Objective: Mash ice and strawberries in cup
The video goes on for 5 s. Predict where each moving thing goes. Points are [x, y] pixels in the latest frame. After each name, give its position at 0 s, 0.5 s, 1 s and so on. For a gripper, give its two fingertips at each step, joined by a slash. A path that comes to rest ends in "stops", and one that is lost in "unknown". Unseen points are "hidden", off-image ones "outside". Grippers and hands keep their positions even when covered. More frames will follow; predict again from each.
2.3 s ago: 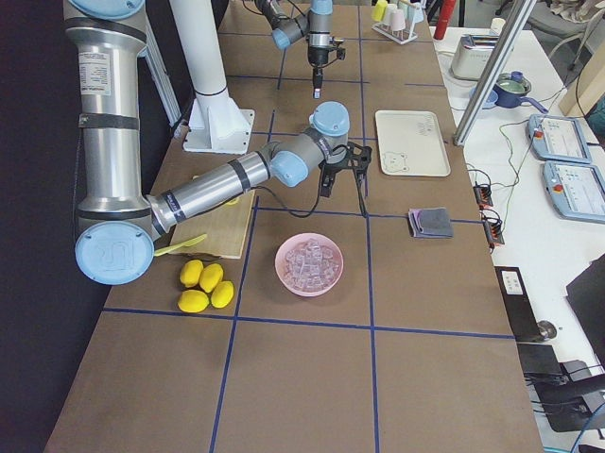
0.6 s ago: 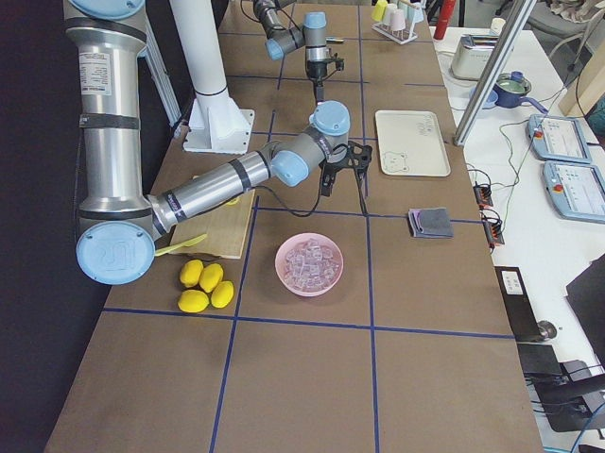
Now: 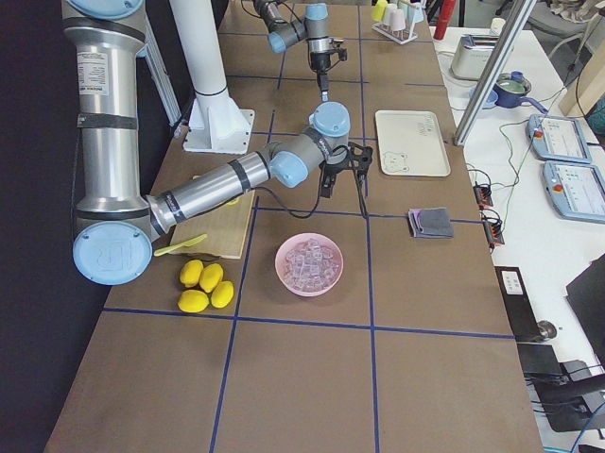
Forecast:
metal muddler with black tip: [325, 39] [325, 39] [325, 39] [325, 39] [325, 39] [325, 39] [325, 39] [325, 39] [325, 39] [326, 48] [327, 58]
robot's left gripper: [323, 97]/[325, 101] [323, 66]/[323, 72] [329, 36]/[325, 45] [335, 23]/[332, 32] [340, 28]/[338, 37] [338, 32]/[337, 39] [335, 38]/[334, 45] [334, 40]/[333, 46] [335, 43]/[334, 45] [342, 44]/[340, 45] [338, 61]/[334, 61]
robot's right gripper: [336, 168]/[329, 194] [341, 190]/[335, 217] [347, 213]/[343, 242] [348, 230]/[348, 260] [343, 238]/[347, 268] [342, 238]/[345, 269] [342, 238]/[345, 268] [341, 238]/[345, 269] [341, 238]/[345, 268] stops

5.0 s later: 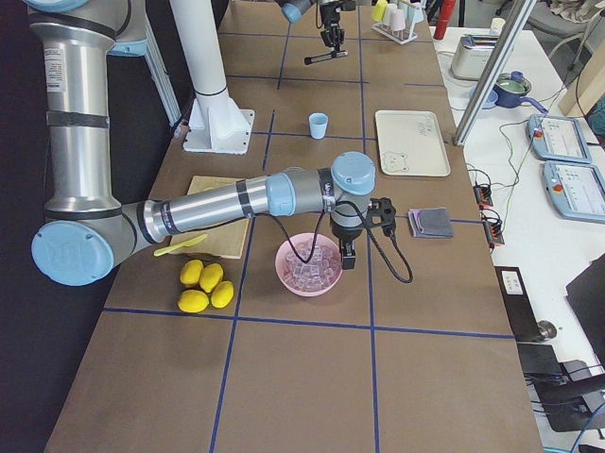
metal muddler with black tip: [326, 57] [332, 70] [335, 83] [330, 95] [326, 102] [323, 108] [325, 108] [331, 99] [338, 91] [343, 79] [342, 57]
robot's left gripper: [339, 58]/[335, 59] [340, 66]/[335, 67] [349, 76]/[343, 78] [338, 88]/[332, 90] [333, 94]/[327, 96] [332, 102]/[326, 103] [330, 104]/[324, 105] [330, 102]/[324, 104] [338, 82]/[332, 84] [357, 78]/[353, 81] [364, 65]/[360, 68]

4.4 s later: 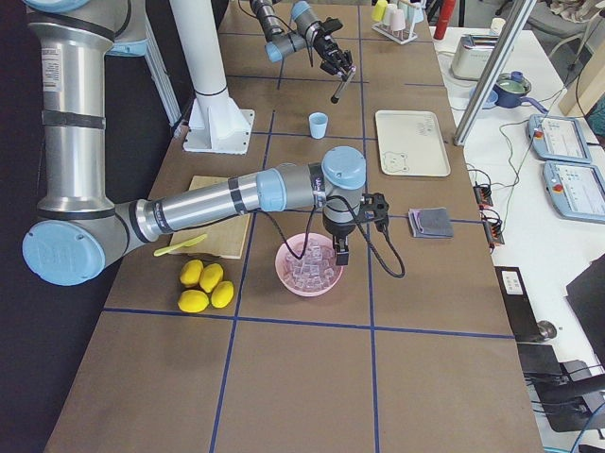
metal muddler with black tip: [343, 84] [342, 61] [341, 39] [336, 33] [328, 32] [325, 33] [325, 35] stops
robot's left gripper: [354, 78]/[348, 81] [364, 70]/[360, 73] [358, 41]/[356, 43] [338, 33]/[337, 36] [333, 34]/[332, 37] [334, 37]/[333, 41] [335, 40]/[334, 43] [334, 40]/[334, 44] [337, 34]/[335, 44] [342, 15]/[339, 23] outside/[338, 0]
robot's right gripper: [336, 230]/[340, 260] [336, 231]/[340, 261] [336, 233]/[339, 263] [335, 235]/[338, 265] [335, 234]/[338, 264] [335, 233]/[338, 264] [334, 233]/[337, 264] [333, 232]/[336, 263] [333, 232]/[336, 262] [329, 244]/[332, 276] [318, 271]/[321, 304]

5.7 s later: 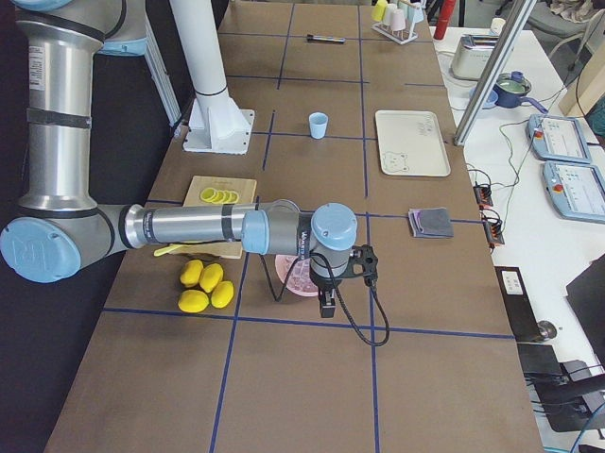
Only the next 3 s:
robot's right gripper: [322, 277]/[325, 310] [323, 275]/[327, 308] [325, 275]/[329, 307] [325, 277]/[329, 309] [310, 271]/[314, 303] stops

